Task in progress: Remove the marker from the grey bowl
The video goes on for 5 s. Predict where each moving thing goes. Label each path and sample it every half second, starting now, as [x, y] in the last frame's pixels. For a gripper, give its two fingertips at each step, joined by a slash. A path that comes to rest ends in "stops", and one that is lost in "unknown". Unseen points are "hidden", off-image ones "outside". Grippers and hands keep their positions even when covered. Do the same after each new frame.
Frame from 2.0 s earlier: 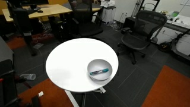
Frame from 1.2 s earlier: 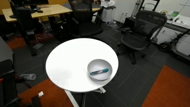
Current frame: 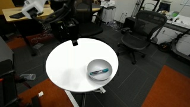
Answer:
teal marker: [99, 72] [99, 72] [99, 72] [99, 72] [99, 72] [99, 72] [99, 72] [99, 72] [99, 72] [99, 71] [102, 64]
gripper: [76, 45]/[71, 35] [88, 54]/[84, 44] [95, 62]/[91, 52] [101, 67]/[96, 57] [103, 71]/[99, 61] [104, 73]/[100, 63] [104, 75]/[100, 65] [104, 76]/[100, 67] [103, 75]/[101, 70] [102, 74]/[101, 72] [104, 66]/[104, 64]

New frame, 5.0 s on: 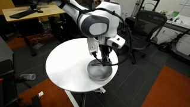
teal marker: [102, 64] [93, 58] [79, 57] [73, 60] [73, 66] [75, 72] [78, 75] [79, 78] [78, 80] [79, 79] [76, 80]
gripper: [104, 66]/[104, 64] [96, 60]/[96, 58] [81, 60]/[82, 58] [72, 62]/[74, 60] [75, 68]/[77, 66] [76, 75]/[78, 73] [78, 77]/[80, 75] [80, 78]/[82, 76] [75, 81]/[83, 74] [75, 78]/[84, 70] [71, 72]/[81, 62]

